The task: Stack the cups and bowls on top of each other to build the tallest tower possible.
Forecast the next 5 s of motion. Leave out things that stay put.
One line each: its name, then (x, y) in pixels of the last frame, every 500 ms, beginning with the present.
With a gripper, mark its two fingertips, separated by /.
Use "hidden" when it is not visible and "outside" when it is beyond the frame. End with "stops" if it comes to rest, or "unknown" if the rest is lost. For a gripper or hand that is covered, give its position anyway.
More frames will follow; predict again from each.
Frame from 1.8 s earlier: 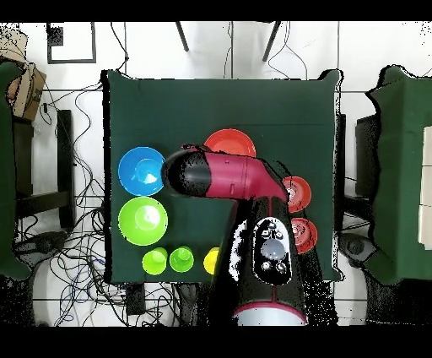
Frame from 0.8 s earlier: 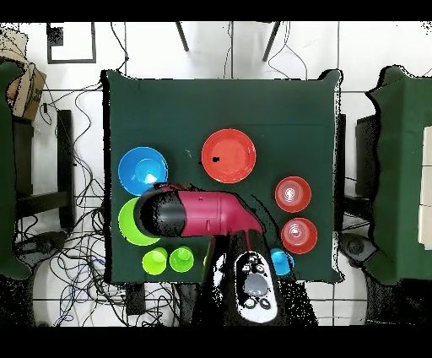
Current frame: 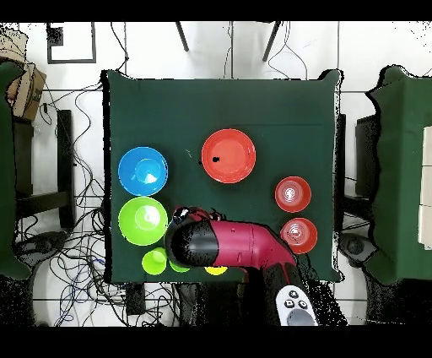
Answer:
gripper: (194, 211)/(208, 214) (189, 214)/(203, 216) (192, 211)/(207, 214) (203, 210)/(218, 213) (206, 212)/(221, 214) (207, 214)/(222, 216) (209, 219)/(223, 220) (214, 229)/(228, 230) (213, 230)/(227, 231) (207, 235)/(221, 235) (206, 240)/(220, 239)

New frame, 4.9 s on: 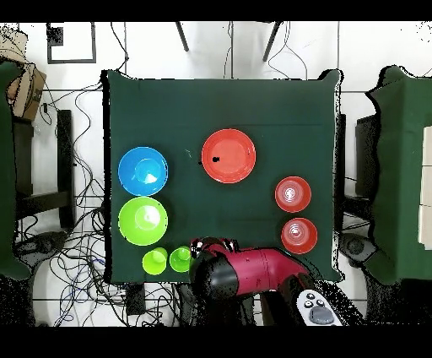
gripper: (207, 238)/(220, 238) (206, 241)/(220, 241) (207, 243)/(221, 243) (206, 242)/(219, 242) (205, 237)/(218, 237) (205, 236)/(218, 236) (210, 232)/(223, 233) (217, 235)/(230, 236) (214, 249)/(227, 250) (219, 265)/(232, 265) (218, 277)/(232, 278)

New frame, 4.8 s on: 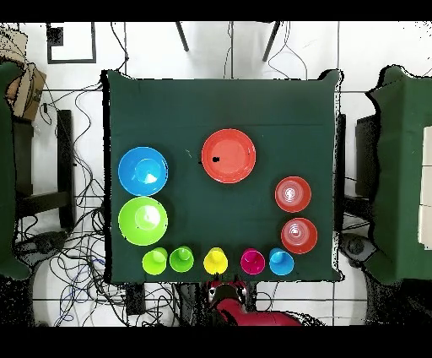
gripper: (220, 274)/(233, 274) (218, 284)/(231, 285) (221, 294)/(234, 295) (220, 286)/(232, 287) (221, 287)/(234, 287) (221, 287)/(233, 287) (222, 288)/(234, 289) (224, 287)/(237, 287) (222, 284)/(236, 285) (222, 283)/(235, 283) (221, 279)/(234, 279)

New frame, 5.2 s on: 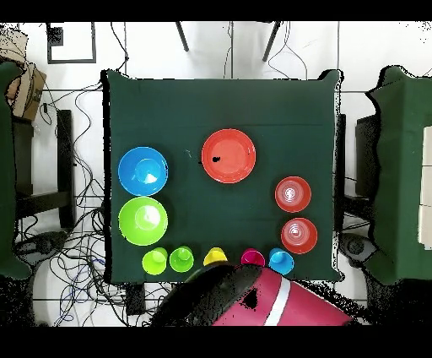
gripper: (221, 277)/(233, 278) (220, 275)/(232, 275) (223, 271)/(235, 272) (231, 267)/(244, 269) (231, 265)/(244, 267) (228, 262)/(242, 264) (224, 260)/(237, 261) (221, 260)/(234, 261) (214, 264)/(227, 265) (219, 266)/(231, 267) (219, 268)/(231, 269)

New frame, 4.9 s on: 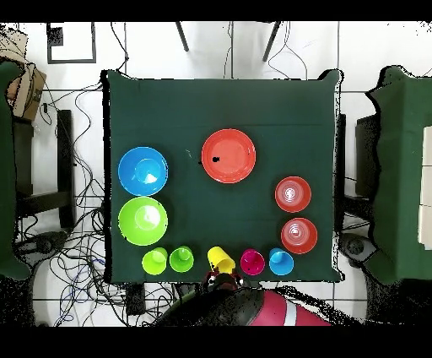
yellow cup: (221, 261) (217, 259) (215, 258) (207, 258) (205, 258) (208, 258) (208, 257) (208, 257) (208, 257) (207, 259) (203, 264)
gripper: (219, 268)/(231, 269) (227, 266)/(227, 266) (228, 263)/(228, 263) (224, 261)/(234, 262) (222, 260)/(235, 262) (223, 259)/(236, 261) (217, 257)/(230, 259) (215, 257)/(228, 260) (212, 262)/(224, 264) (207, 266)/(219, 267) (208, 272)/(213, 273)

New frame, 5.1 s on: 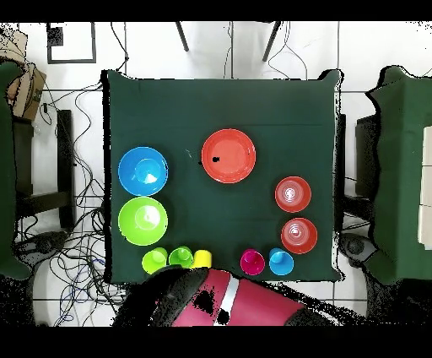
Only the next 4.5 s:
yellow cup: (202, 265) (202, 265) (203, 260) (210, 248) (206, 245) (194, 238) (191, 225) (192, 216) (195, 209) (196, 203)
gripper: (209, 273)/(212, 273) (211, 273)/(211, 273) (212, 269)/(212, 269) (220, 257)/(220, 257) (217, 255)/(217, 255) (206, 249)/(206, 249) (201, 236)/(201, 236) (202, 226)/(202, 226) (205, 220)/(205, 220) (207, 212)/(207, 212)

